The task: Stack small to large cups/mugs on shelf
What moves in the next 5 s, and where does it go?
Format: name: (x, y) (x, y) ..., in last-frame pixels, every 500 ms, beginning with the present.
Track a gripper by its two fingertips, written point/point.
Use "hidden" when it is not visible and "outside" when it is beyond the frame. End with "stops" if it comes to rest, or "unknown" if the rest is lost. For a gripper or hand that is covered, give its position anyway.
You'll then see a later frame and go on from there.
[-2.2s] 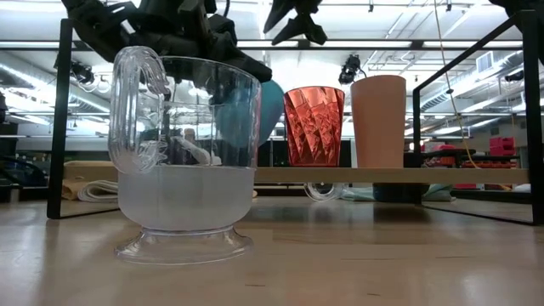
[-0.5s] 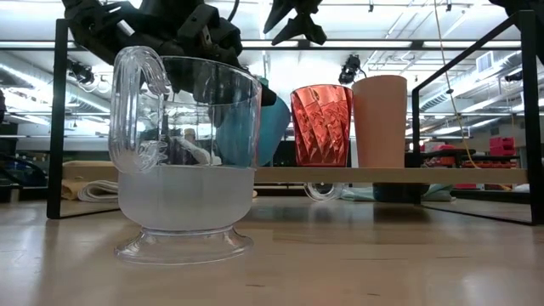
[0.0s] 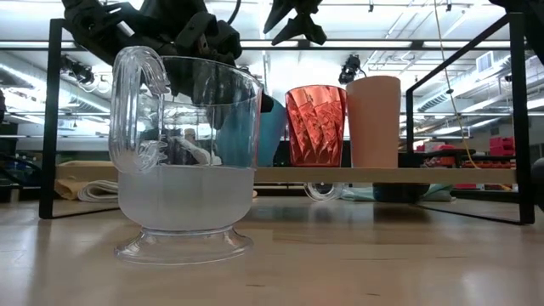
blue mug: (251, 131) (250, 133) (249, 134) (248, 136) (247, 136) (248, 135) (249, 135) (250, 135) (241, 134) stops
shiny red cup: (316, 125) (316, 125) (315, 125) (312, 125) (311, 125) (312, 125) (313, 125) (314, 125) (304, 124) stops
tall pink cup: (374, 121) (374, 121) (373, 121) (370, 121) (369, 121) (370, 121) (371, 121) (372, 121) (363, 120) stops
wooden shelf with black frame: (286, 162) (286, 162) (285, 162) (279, 162) (277, 162) (277, 162) (277, 162) (276, 162) (258, 161) stops
robot's left gripper: (269, 113)/(269, 111) (271, 111)/(271, 107) (269, 117)/(268, 112) (260, 133)/(260, 126) (258, 131)/(257, 123) (255, 129)/(254, 120) (249, 139)/(248, 128) (244, 142)/(242, 128) (232, 134)/(229, 120) (234, 85)/(226, 69) outside

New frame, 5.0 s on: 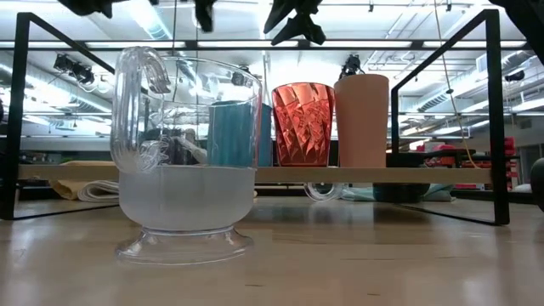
robot's left gripper: outside (229, 35)/(230, 30) (222, 45)/(223, 41) (222, 45)/(224, 40) (224, 41)/(225, 35) (224, 38)/(225, 32) (224, 36)/(225, 30) (224, 31)/(225, 26) stops
robot's right gripper: (264, 32)/(271, 43) (284, 24)/(290, 35) (339, 19)/(345, 29) (348, 57)/(351, 69) (333, 83)/(337, 94) (324, 112)/(329, 122) (327, 139)/(333, 148) (329, 153)/(335, 162) (325, 161)/(330, 170) (323, 161)/(323, 163) (320, 157)/(323, 163)

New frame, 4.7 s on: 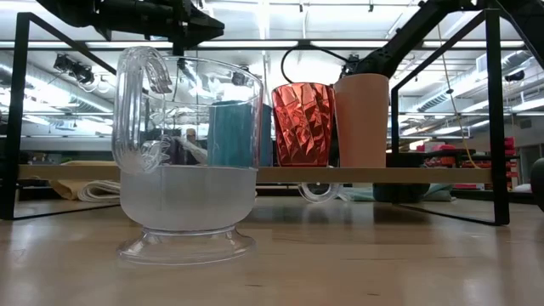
small clear mug: (319, 182) (318, 182) (314, 181) hidden hidden hidden hidden (240, 65) (215, 37) (199, 57) (190, 85)
robot's left gripper: (224, 31)/(225, 26) (224, 32)/(225, 26) (224, 32)/(225, 27) (224, 33)/(225, 28) (224, 36)/(225, 32) (224, 36)/(225, 31) (224, 37)/(225, 32) (214, 45)/(216, 40) (211, 45)/(212, 40) (212, 42)/(212, 36) (212, 40)/(212, 33)
robot's right gripper: (321, 159)/(321, 160) (321, 153)/(325, 163) (322, 156)/(325, 168) (319, 154)/(321, 165) (317, 163)/(317, 163) (309, 145)/(309, 145) (302, 103)/(302, 103) (268, 42)/(268, 42) (234, 7)/(234, 7) (211, 39)/(211, 39) (211, 69)/(211, 69)

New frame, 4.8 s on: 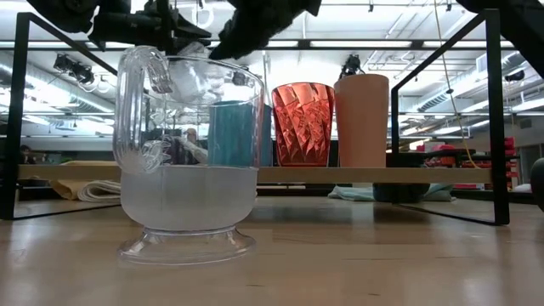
small clear mug: (192, 77) (186, 97) (182, 110) (179, 118) (177, 125) (177, 129) (179, 136) (177, 138) (171, 137) (163, 135) (158, 134)
robot's right gripper: (211, 56)/(211, 56) (198, 61)/(198, 61) (206, 79)/(206, 79) (198, 77)/(198, 77) (194, 101)/(194, 101) (195, 103)/(195, 103) (203, 109)/(203, 109) (202, 106)/(201, 106) (201, 105)/(197, 107) (195, 101)/(191, 103) (172, 75)/(171, 75)

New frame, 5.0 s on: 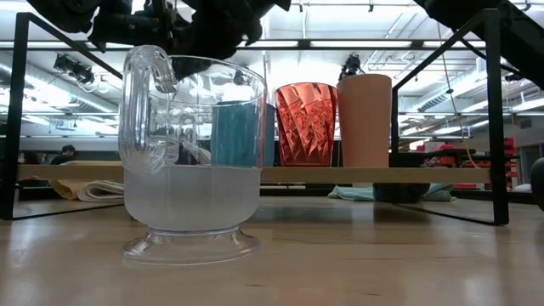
robot's left gripper: (211, 42)/(211, 35) (211, 42)/(211, 35) (211, 42)/(211, 35) (207, 0)/outside (206, 19)/(203, 11) (186, 79)/(183, 75) (178, 77)/(173, 72) (167, 101)/(163, 97) (155, 119)/(152, 117) (164, 121)/(162, 120) (172, 123)/(170, 122)
robot's right gripper: (172, 75)/(171, 75) (171, 79)/(171, 80) (165, 80)/(165, 80) (231, 78)/(231, 79) (276, 16)/(276, 16) stops

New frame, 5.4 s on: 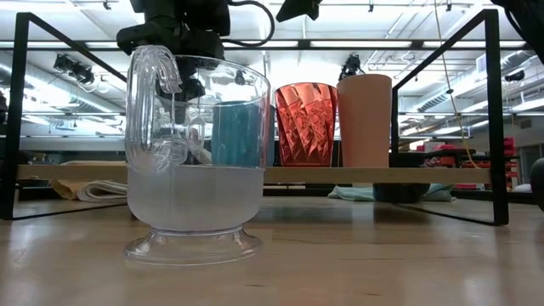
robot's left gripper: (177, 123)/(176, 122) (171, 126)/(169, 125) (183, 107)/(181, 105) (216, 22)/(214, 19) (218, 3)/(217, 1) (232, 41)/(232, 40) (215, 31)/(215, 23) (212, 70)/(218, 58) (223, 57)/(220, 40) (213, 91)/(206, 77) (228, 90)/(221, 67)
robot's right gripper: (277, 18)/(277, 19) (277, 18)/(277, 19) (278, 18)/(278, 19) (285, 22)/(285, 22) (303, 24)/(304, 25) outside outside outside outside outside outside

